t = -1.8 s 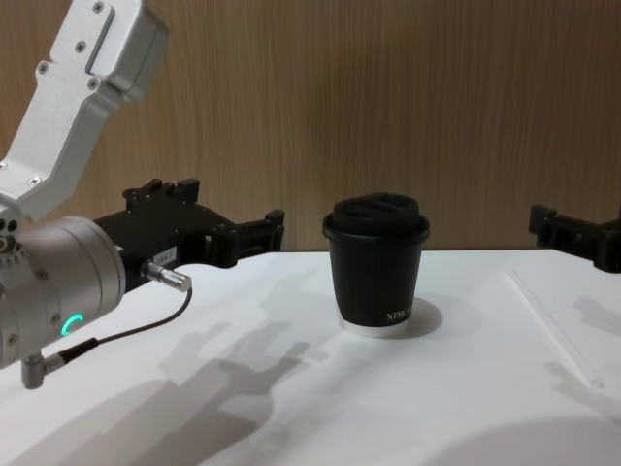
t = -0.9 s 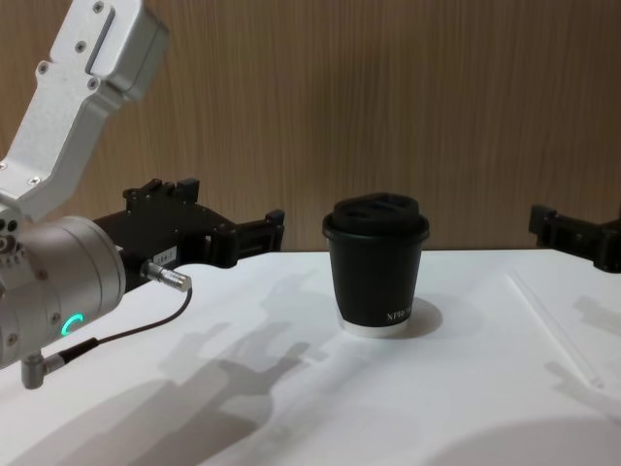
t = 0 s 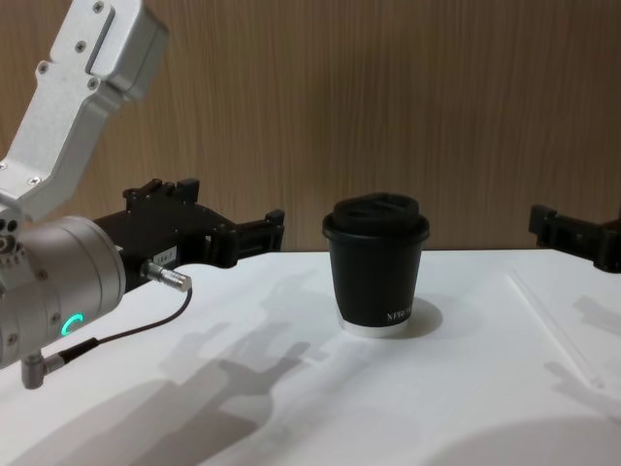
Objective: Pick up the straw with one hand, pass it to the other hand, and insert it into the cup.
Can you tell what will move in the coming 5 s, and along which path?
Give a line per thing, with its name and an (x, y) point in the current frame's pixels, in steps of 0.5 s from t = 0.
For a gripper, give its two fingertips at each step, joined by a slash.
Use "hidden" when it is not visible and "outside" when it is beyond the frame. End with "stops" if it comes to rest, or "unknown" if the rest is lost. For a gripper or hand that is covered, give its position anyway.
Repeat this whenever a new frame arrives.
white straw: (553, 328) (553, 328) (553, 328) (553, 328) (553, 328) (553, 328) (553, 328) (553, 328) (556, 327) (552, 322) (553, 289)
right gripper: (538, 222)/(619, 209) (537, 240)/(619, 224) (517, 273)/(604, 254) (522, 293)/(610, 275) (528, 312)/(615, 296) (533, 332)/(619, 317) (536, 342)/(619, 324) (543, 346)/(617, 330) (562, 344)/(601, 335) (577, 341)/(591, 337) (585, 316)/(594, 312)

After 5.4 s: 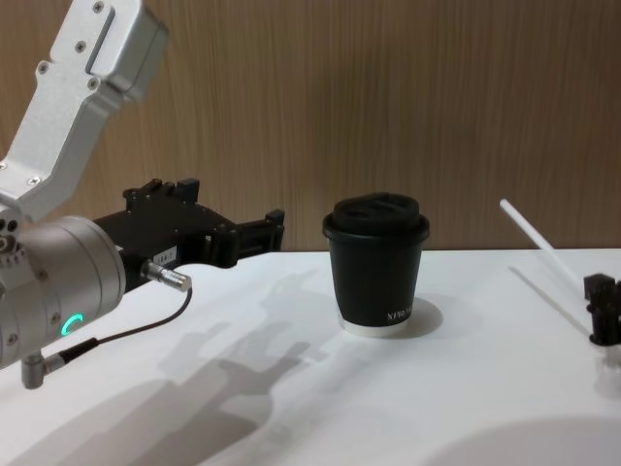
white straw: (556, 257) (550, 174) (535, 112) (517, 70) (518, 57) (524, 54) (528, 51) stops
left gripper: (191, 188)/(278, 229) (191, 188)/(278, 229) (191, 188)/(278, 229) (193, 187)/(279, 228) (208, 172)/(293, 208) (243, 115)/(330, 134) (266, 56)/(350, 59) (253, 2)/(322, 0) (290, 0)/(358, 0) (330, 0)/(399, 0) (383, 5)/(451, 0)
right gripper: (590, 290)/(600, 285) (594, 220)/(604, 213) (588, 166)/(599, 156) (577, 125)/(589, 111) (571, 102)/(585, 85) (572, 95)/(586, 76) (574, 89)/(588, 70) stops

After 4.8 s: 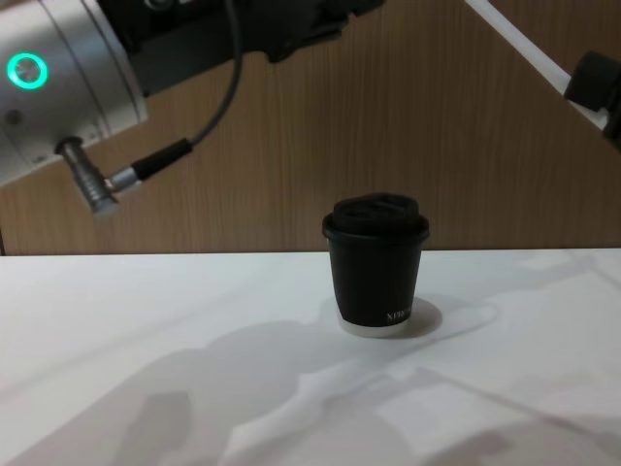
white straw: (529, 51) (529, 51) (529, 51) (532, 50) (538, 49) (543, 47) (513, 57) (460, 73) (412, 85) (384, 80) (360, 77)
left gripper: (374, 0)/(441, 0) (397, 12)/(466, 0) (416, 3)/(462, 0) (429, 0)/(460, 0) (437, 0)/(459, 0) (445, 0)/(458, 0) outside outside outside outside outside
right gripper: (574, 88)/(588, 69) (574, 88)/(588, 69) (574, 88)/(588, 69) (570, 90)/(589, 65) (562, 92)/(591, 60) (554, 94)/(593, 54) (548, 100)/(597, 48) (543, 109)/(602, 43) (539, 116)/(606, 39) stops

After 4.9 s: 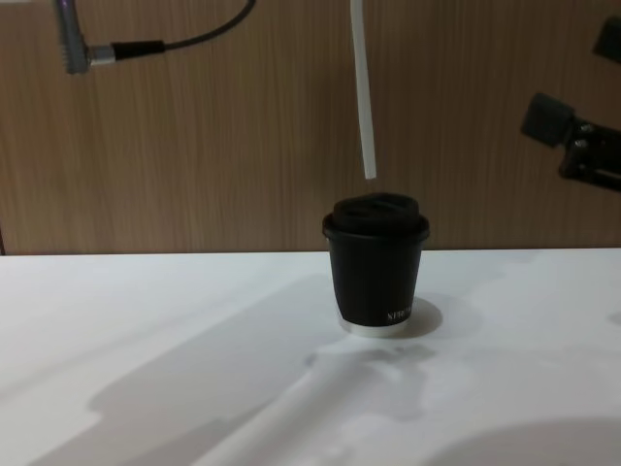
white straw: (362, 76) (353, 81) (353, 84) (352, 89) (351, 94) (351, 99) (351, 104) (351, 107) (352, 101) stops
left gripper: outside outside outside (346, 0)/(359, 0) (346, 2)/(359, 2) (346, 12)/(359, 12) (346, 27)/(358, 28) (345, 35)/(358, 37) (345, 19)/(357, 19) (344, 8)/(357, 8) (345, 17)/(358, 18)

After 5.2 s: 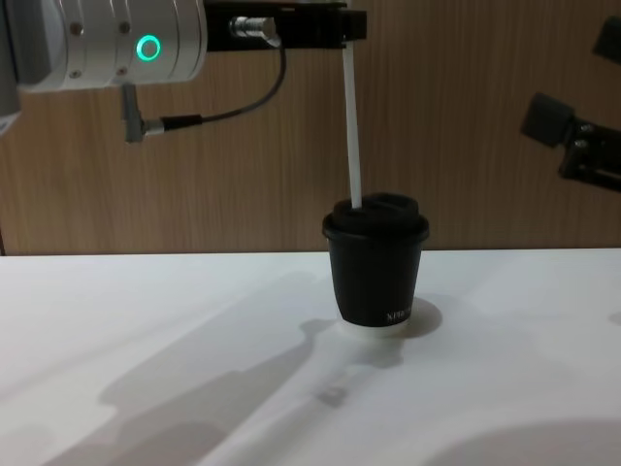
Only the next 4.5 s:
white straw: (350, 102) (357, 110) (358, 121) (352, 137) (348, 162) (343, 190) (344, 191) (345, 192) (342, 194) (342, 195)
left gripper: (345, 24)/(358, 25) (351, 37)/(365, 39) (353, 52)/(367, 54) (346, 71)/(362, 74) (331, 90)/(367, 94) (302, 95)/(389, 99) (294, 108)/(403, 110) (297, 130)/(401, 131) (282, 139)/(364, 142) (252, 141)/(333, 145)
right gripper: (539, 116)/(606, 39) (539, 116)/(606, 39) (539, 116)/(606, 39) (539, 116)/(606, 39) (539, 116)/(606, 39) (536, 107)/(605, 34) (524, 77)/(596, 27) (501, 51)/(576, 36) (477, 72)/(552, 71) (468, 79)/(541, 83)

